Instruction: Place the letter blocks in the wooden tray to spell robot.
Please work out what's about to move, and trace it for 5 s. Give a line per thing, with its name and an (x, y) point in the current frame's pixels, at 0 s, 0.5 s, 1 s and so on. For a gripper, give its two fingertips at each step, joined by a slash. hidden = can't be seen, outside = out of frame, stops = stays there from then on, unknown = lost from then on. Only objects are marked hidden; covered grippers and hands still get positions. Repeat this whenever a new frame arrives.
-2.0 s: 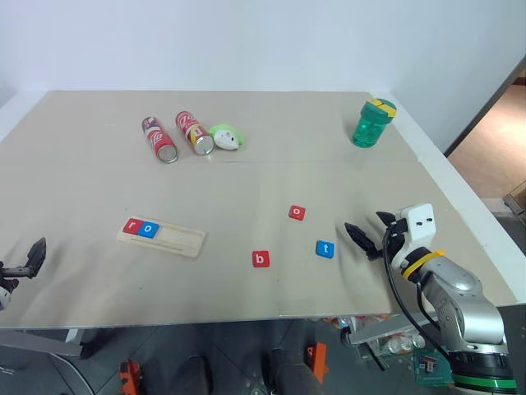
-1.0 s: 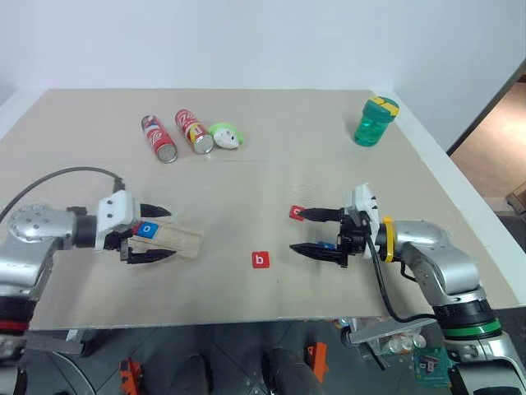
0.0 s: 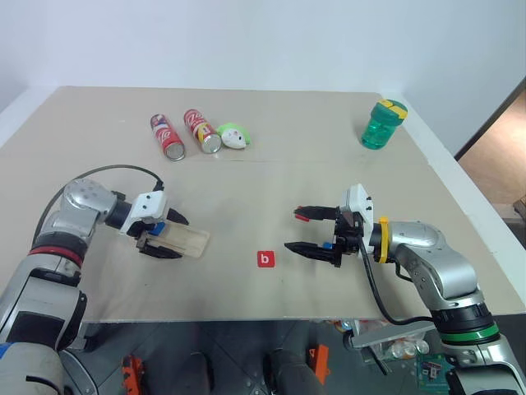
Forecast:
wooden tray: (168, 237) (178, 241) (211, 235) (228, 233) (224, 233) (220, 233) stops
red letter r block: (141, 225) (148, 232) (182, 230) (199, 229) (195, 229) (192, 230) stops
blue letter o block: (156, 228) (166, 235) (200, 230) hidden (211, 230) (208, 230) stops
red letter b block: (265, 259) (268, 259) (274, 258) (278, 258) (275, 258) (270, 258) (269, 255) (268, 234) (228, 222) (221, 230) (220, 229)
red letter o block: (302, 214) (305, 215) (311, 215) (317, 216) (313, 214) (307, 214) (307, 214) (305, 213) hidden hidden hidden
blue letter t block: (331, 250) (333, 251) (339, 254) (344, 255) (340, 254) hidden hidden hidden (334, 253) hidden hidden
left gripper: (189, 224)/(182, 256) (199, 228)/(192, 257) (230, 222)/(228, 250) (246, 220)/(247, 247) (246, 207)/(248, 239) (211, 235)/(227, 272) (207, 243)/(230, 275) (199, 239)/(226, 265) (177, 221)/(209, 238) (179, 225)/(212, 240) (181, 227)/(214, 242)
right gripper: (293, 211)/(284, 244) (295, 211)/(285, 244) (292, 209)/(281, 240) (290, 209)/(280, 241) (288, 215)/(279, 249) (274, 234)/(266, 269) (274, 245)/(269, 264) (275, 227)/(269, 243) (233, 214)/(231, 230) (226, 221)/(224, 238) (225, 219)/(222, 236)

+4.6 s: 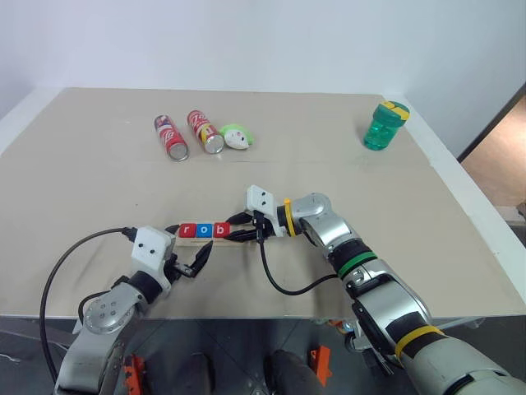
red letter b block: (221, 230) (220, 228) (219, 227) (220, 228) (220, 228) (218, 229) (216, 231) (214, 233) stops
red letter o block: hidden hidden hidden hidden hidden (303, 213) (304, 213) (305, 214) (305, 214) (303, 215) (290, 223)
left gripper: (180, 225)/(214, 240) (181, 227)/(215, 243) (182, 230)/(215, 245) (181, 229)/(214, 245) (177, 229)/(209, 245) (173, 233)/(205, 248) (175, 235)/(207, 250) (190, 234)/(220, 256) (218, 239)/(238, 275) (221, 239)/(241, 274) (211, 238)/(235, 268)
right gripper: (226, 221)/(224, 238) (224, 219)/(222, 236) (223, 217)/(220, 237) (227, 209)/(222, 236) (239, 196)/(231, 206) (229, 211)/(231, 218) (224, 218)/(225, 224) (246, 207)/(238, 217) (307, 195)/(294, 219) (301, 205)/(291, 222) (286, 215)/(280, 229)

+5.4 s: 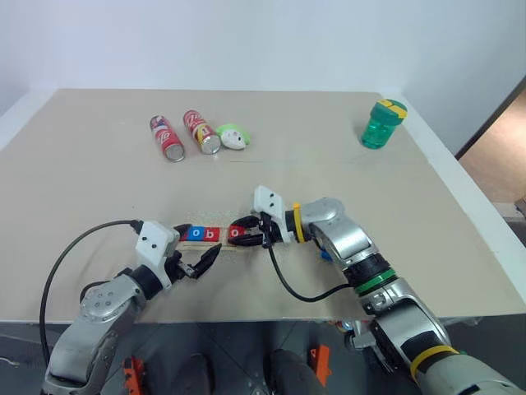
red letter o block: (236, 233) (228, 233) (226, 234) (226, 235) (230, 235) (226, 235) stops
blue letter t block: (330, 252) hidden hidden hidden (334, 254) (323, 249) (292, 238) (262, 227) (247, 234) (241, 234) (241, 234)
left gripper: (192, 225)/(222, 243) (189, 230)/(221, 247) (188, 235)/(219, 254) (192, 244)/(219, 269) (206, 254)/(225, 293) (221, 256)/(235, 298) (206, 244)/(226, 278) (192, 233)/(218, 258) (187, 234)/(216, 258) stops
right gripper: (231, 224)/(228, 241) (224, 224)/(221, 241) (222, 218)/(218, 239) (243, 202)/(233, 231) (320, 207)/(301, 233) (333, 233)/(319, 262) (298, 225)/(288, 249) (262, 218)/(258, 235) (247, 225)/(243, 242) (240, 225)/(238, 243) (237, 221)/(235, 248)

